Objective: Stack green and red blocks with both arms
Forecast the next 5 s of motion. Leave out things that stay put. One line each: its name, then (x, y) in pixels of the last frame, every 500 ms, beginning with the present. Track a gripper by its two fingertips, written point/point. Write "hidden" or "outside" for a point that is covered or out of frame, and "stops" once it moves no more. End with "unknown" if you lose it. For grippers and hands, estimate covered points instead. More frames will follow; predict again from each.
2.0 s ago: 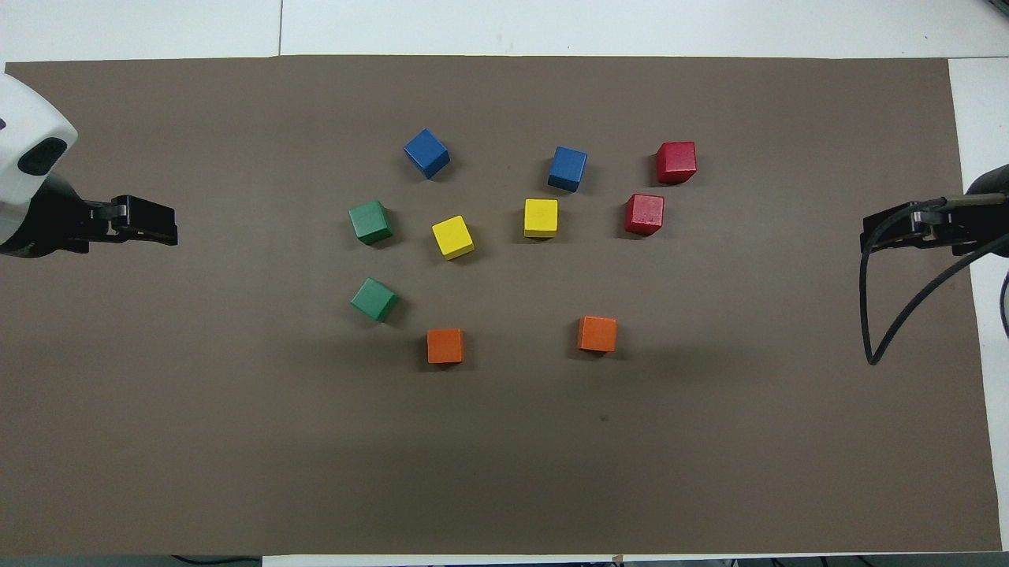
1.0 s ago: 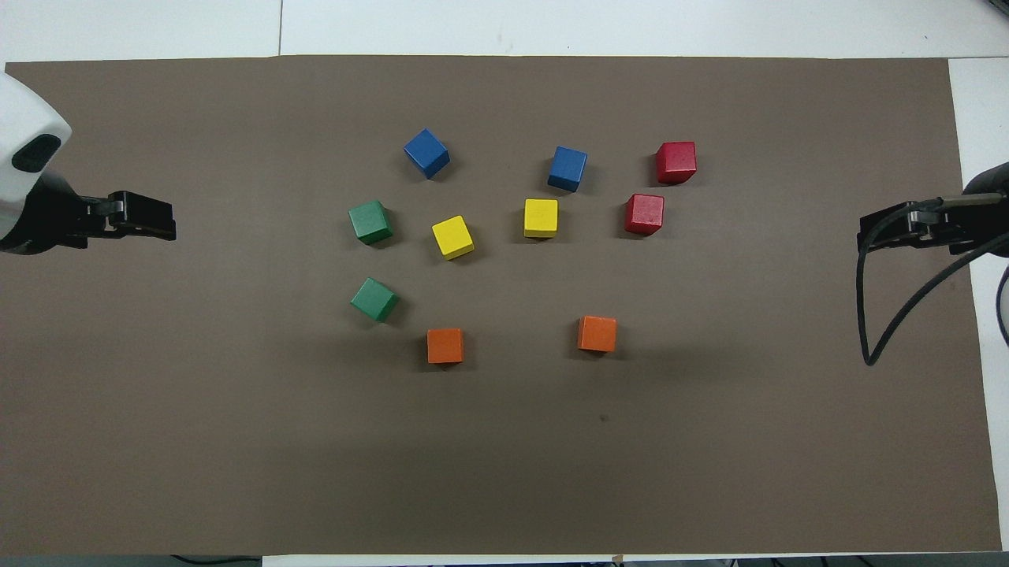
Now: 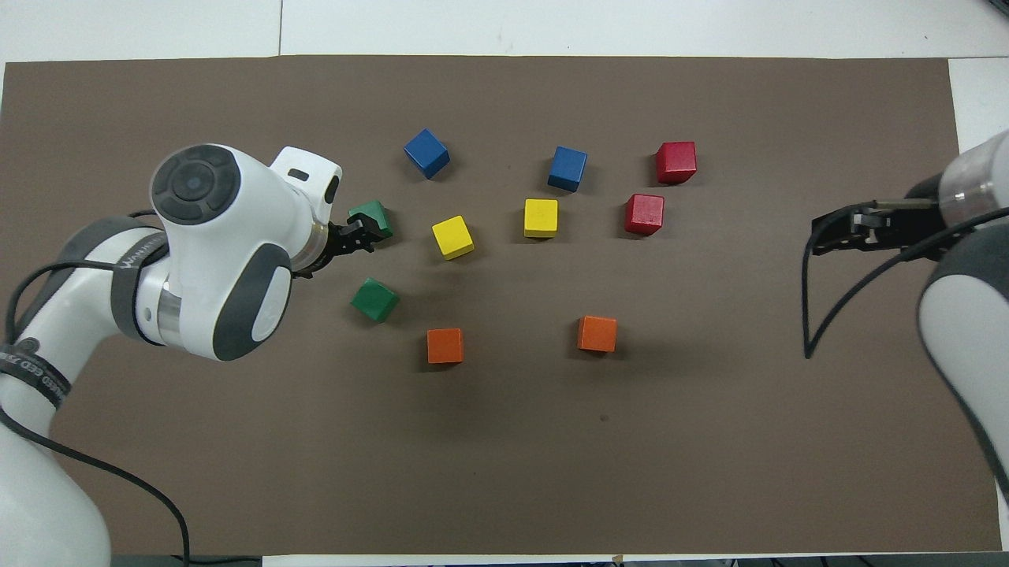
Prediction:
green block: (374, 299) (374, 299) (374, 299) (375, 301) (292, 280) (233, 257) (214, 247) (213, 244) (213, 243) hidden hidden
red block: (643, 214) (643, 214) (643, 214) (643, 214) hidden hidden hidden hidden (795, 213) (774, 222) (771, 220)
robot's left gripper: (375, 249)/(320, 274) (387, 270)/(339, 304) (388, 271)/(344, 306) (385, 277)/(350, 303) (317, 267)/(282, 278) (222, 229)/(187, 231) (226, 231)/(193, 233) (227, 214)/(171, 217) (359, 172)/(303, 193) (370, 177)/(320, 201) (385, 192)/(336, 217)
robot's right gripper: (851, 251)/(773, 243) (738, 237)/(675, 224) (706, 226)/(647, 214) (685, 212)/(629, 202) (669, 204)/(615, 196) (663, 217)/(610, 213) (651, 215)/(621, 213) (688, 218)/(657, 217) (806, 212)/(773, 213) (784, 218)/(753, 220) (783, 218)/(749, 220)

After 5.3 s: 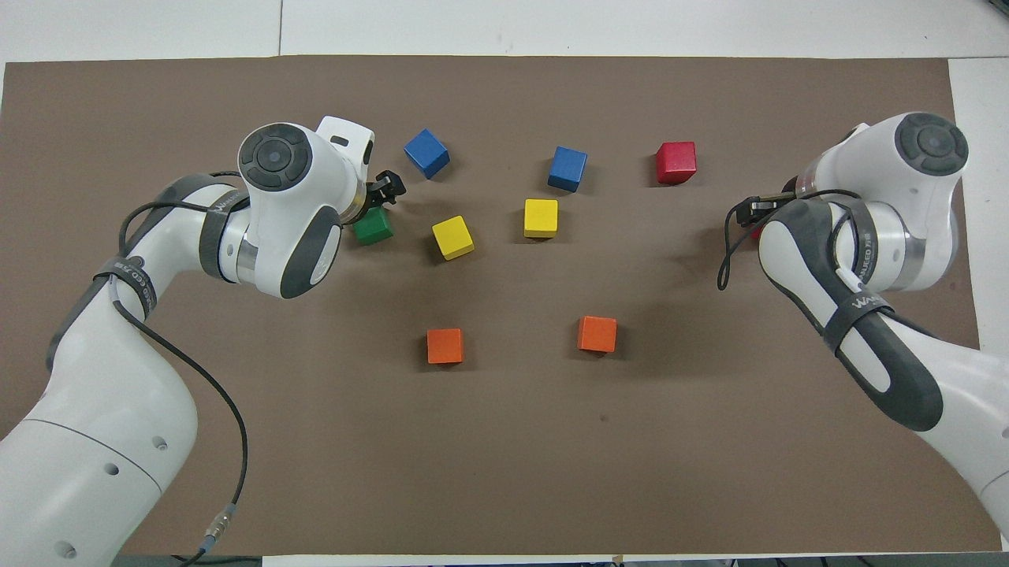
green block: (371, 222) (354, 217) (216, 217) (185, 224) (190, 228) stops
red block: (676, 161) (676, 161) hidden hidden hidden hidden hidden (784, 193) (784, 202) stops
robot's left gripper: (388, 202)/(349, 222) (332, 196)/(299, 207) (198, 204)/(162, 206) (203, 215)/(168, 217) (210, 219)/(176, 220) (212, 220)/(178, 221) (217, 218)/(159, 218) (180, 215)/(111, 214) (153, 258)/(71, 253) (156, 265)/(75, 260) (152, 257)/(69, 253)
robot's right gripper: (799, 194)/(738, 195) (735, 165)/(675, 163) (721, 155)/(664, 154) (711, 151)/(655, 150) (702, 156)/(648, 156) (687, 162)/(656, 162) (732, 161)/(699, 164) (796, 177)/(762, 180) (781, 193)/(749, 197) (801, 198)/(768, 201) (799, 200)/(766, 202)

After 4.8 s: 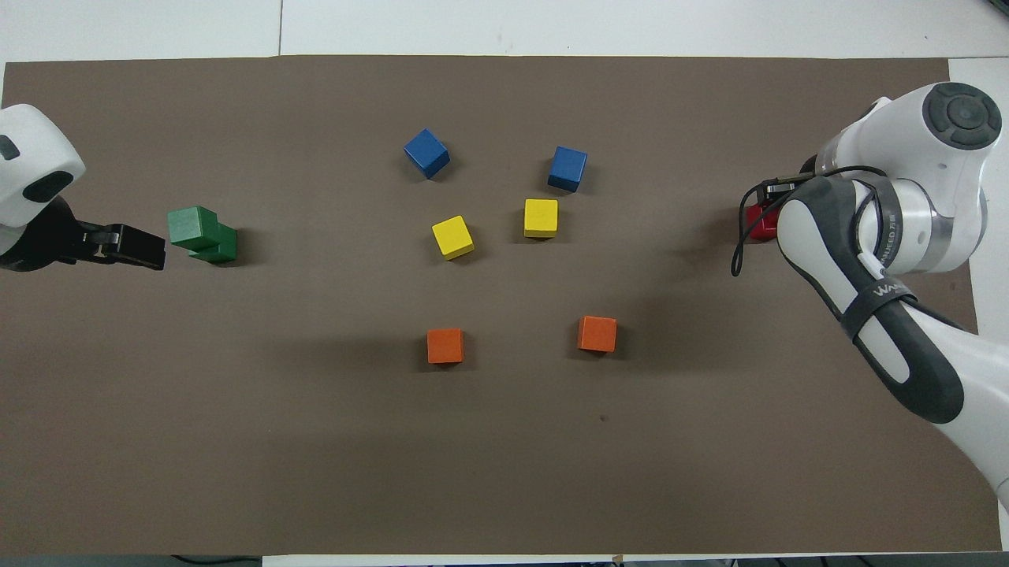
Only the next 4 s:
robot's right gripper: (799, 199)/(767, 202) (798, 202)/(766, 204) (796, 203)/(763, 205) (796, 208)/(757, 206) (815, 202)/(757, 201) (903, 194)/(827, 196) (951, 245)/(865, 247) (960, 253)/(872, 255) (973, 240)/(883, 242)

